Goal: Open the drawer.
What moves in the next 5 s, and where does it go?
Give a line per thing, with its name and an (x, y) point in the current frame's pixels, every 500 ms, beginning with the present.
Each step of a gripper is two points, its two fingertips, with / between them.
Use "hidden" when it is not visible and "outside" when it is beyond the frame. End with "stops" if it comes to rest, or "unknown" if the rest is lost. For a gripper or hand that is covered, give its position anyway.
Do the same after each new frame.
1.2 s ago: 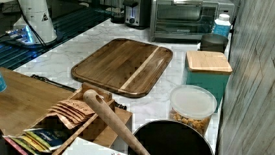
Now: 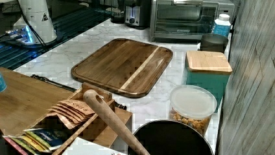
black robot gripper: outside outside (72, 64)/(98, 53) (71, 69)/(96, 57) (70, 77)/(95, 64) (75, 79)/(100, 66) (76, 84)/(100, 73) (77, 89)/(100, 80) (75, 90)/(99, 82) (74, 91)/(98, 84) (74, 91)/(97, 84)

